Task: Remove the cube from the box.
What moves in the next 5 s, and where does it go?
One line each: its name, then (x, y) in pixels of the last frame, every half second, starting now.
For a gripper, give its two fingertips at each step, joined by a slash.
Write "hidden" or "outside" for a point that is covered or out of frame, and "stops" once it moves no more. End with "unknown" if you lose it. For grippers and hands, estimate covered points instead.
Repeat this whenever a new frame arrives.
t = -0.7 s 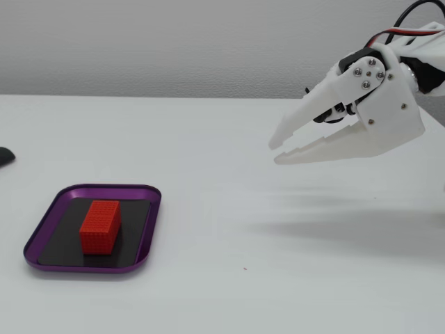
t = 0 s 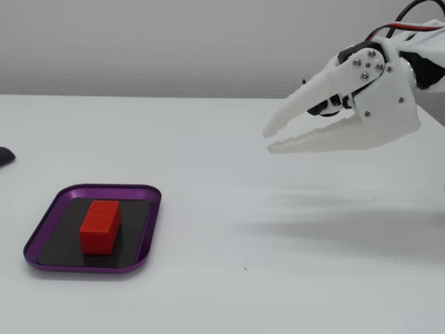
red block: (101, 227) (101, 227) (101, 227) (101, 227) (101, 227) (101, 227) (106, 225) (101, 111) (137, 66) (220, 162) (256, 217)
white robot gripper: (264, 136)/(268, 150) (213, 142)/(226, 155) (162, 148)/(183, 160) (61, 201)/(131, 221) (55, 211)/(126, 231) (58, 224)/(126, 244) (79, 231)/(122, 244) (76, 114)/(111, 135) (112, 65)/(144, 92) (199, 163)/(232, 182) (237, 221)/(271, 230)

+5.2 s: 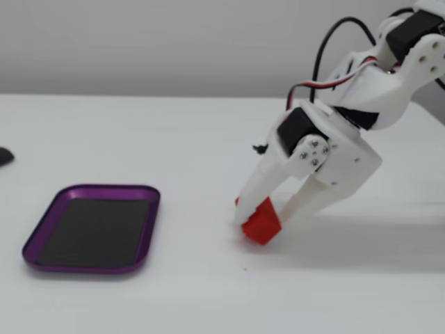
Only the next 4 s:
red block: (258, 219) (257, 217) (227, 230) stops
white robot gripper: (238, 223)/(273, 232) (237, 221)/(271, 230) (220, 209)/(261, 230) (207, 125)/(245, 159) (256, 0)/(268, 33) (253, 77)/(274, 119) (261, 139)/(279, 173) (276, 163)/(281, 176) (276, 163)/(281, 176)

